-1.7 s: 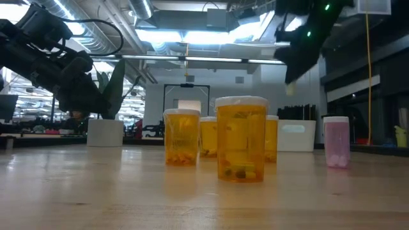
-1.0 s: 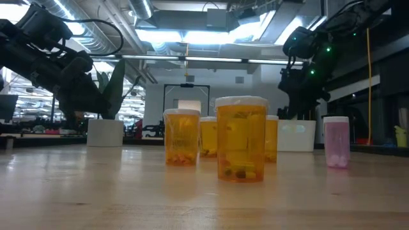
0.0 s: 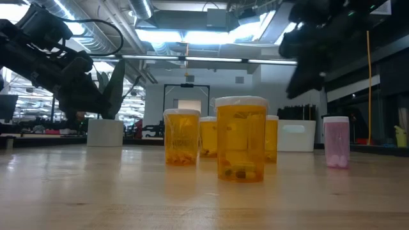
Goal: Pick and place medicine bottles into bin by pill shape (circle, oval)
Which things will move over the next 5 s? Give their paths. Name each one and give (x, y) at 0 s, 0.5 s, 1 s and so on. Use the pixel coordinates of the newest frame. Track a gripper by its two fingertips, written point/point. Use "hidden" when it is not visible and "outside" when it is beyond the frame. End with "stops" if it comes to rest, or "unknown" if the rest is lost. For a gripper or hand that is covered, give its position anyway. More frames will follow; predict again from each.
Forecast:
pink pill bottle: (337, 142) (337, 142) (337, 142) (337, 142) (337, 142) (325, 127) (283, 76) (284, 94) hidden hidden hidden
robot's right gripper: (291, 91)/(292, 97) (385, 91)/(375, 101) (391, 125)/(377, 134) (383, 126)/(351, 134) (347, 129)/(320, 133) (322, 119)/(313, 122) (281, 52)/(286, 52) (282, 95)/(288, 95) (267, 126)/(273, 126) (265, 127)/(275, 127) (258, 86)/(266, 94)

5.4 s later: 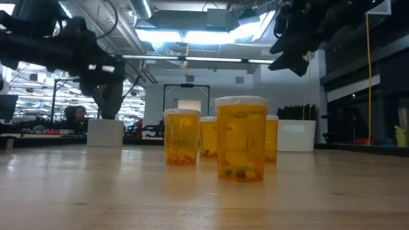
robot's left gripper: (126, 79)/(126, 68) (151, 86)/(148, 79) (187, 102)/(186, 98) (198, 106)/(198, 103) (195, 131)/(192, 132) (213, 135)/(210, 135) (230, 124)/(229, 124) (235, 124)/(235, 125) (240, 113)/(243, 110) (240, 112)/(245, 108) (240, 112)/(246, 108)
robot's right gripper: (273, 51)/(272, 67) (279, 66)/(283, 78) (282, 69)/(286, 81) (291, 77)/(294, 87) (291, 77)/(294, 87) (291, 77)/(294, 87) (291, 78)/(295, 87) (292, 78)/(295, 88) (293, 78)/(295, 88) (297, 81)/(299, 90) (297, 81)/(299, 90)

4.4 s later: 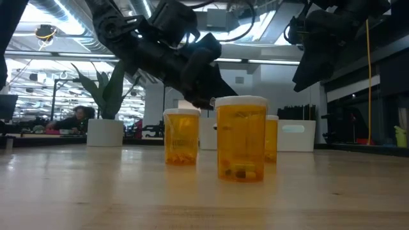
amber pill bottle: (265, 139) (265, 139) (265, 139) (265, 139) (265, 139) (265, 139) (269, 139) (273, 139) stops
robot's left gripper: (241, 112)/(245, 108) (240, 112)/(246, 108) (236, 119)/(240, 116) (238, 115)/(242, 114) (228, 98)/(234, 95) (219, 125)/(223, 124) (258, 131)/(263, 131) (264, 132)/(270, 133) (261, 130)/(267, 131) (259, 111)/(263, 110) (218, 75)/(225, 74)
robot's right gripper: (297, 81)/(299, 90) (297, 81)/(299, 90) (297, 81)/(299, 90) (298, 82)/(300, 91) (303, 82)/(304, 91) (301, 72)/(305, 80) stops

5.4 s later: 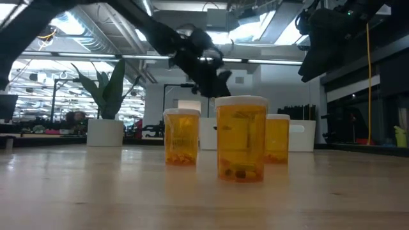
amber pill bottle: (181, 137) (181, 137) (181, 137) (181, 137) (181, 137) (181, 137) (182, 136) (185, 135) (188, 133) (214, 92) hidden
robot's left gripper: (225, 100)/(231, 100) (225, 121)/(232, 122) (224, 118)/(233, 118) (238, 93)/(245, 88) (156, 100)/(150, 97) (116, 121)/(97, 119) (131, 140)/(115, 138) (181, 131)/(172, 129) (199, 130)/(193, 128) (225, 80)/(227, 81) (215, 99)/(221, 98)

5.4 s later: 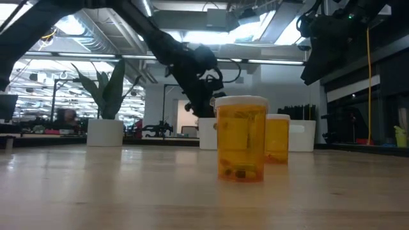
amber pill bottle: (241, 139) (241, 139) (241, 139) (241, 139) (241, 139) (241, 139) (240, 134) (235, 116) (231, 97) (229, 100) (231, 120)
robot's left gripper: (216, 125)/(222, 126) (215, 123)/(225, 124) (227, 91)/(232, 87) (198, 93)/(191, 81) (188, 121)/(176, 112) (215, 130)/(214, 125) (237, 127)/(240, 118) (250, 131)/(255, 126) (239, 65)/(244, 64) (228, 96)/(235, 94) (232, 113)/(238, 113)

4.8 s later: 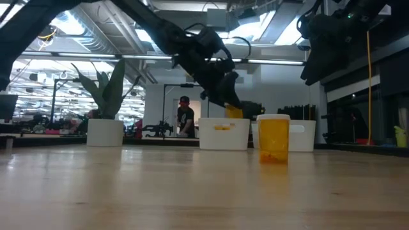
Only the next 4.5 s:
amber pill bottle: (234, 113) (228, 127) (227, 129) stops
amber pill bottle: (273, 139) (273, 139) (273, 139) (273, 139) (273, 139) (276, 139) (280, 139) (273, 135) (249, 124) (225, 112)
robot's left gripper: (235, 108)/(241, 107) (230, 123)/(236, 123) (227, 125)/(236, 126) (250, 99)/(257, 96) (224, 115)/(223, 112) (250, 137)/(249, 136) (278, 125)/(282, 124) (288, 128)/(293, 127) (275, 107)/(279, 107) (226, 94)/(231, 96)
robot's right gripper: (306, 78)/(311, 84) (305, 78)/(310, 84) (305, 78)/(309, 84) (307, 79)/(311, 85) (335, 92)/(342, 94) stops

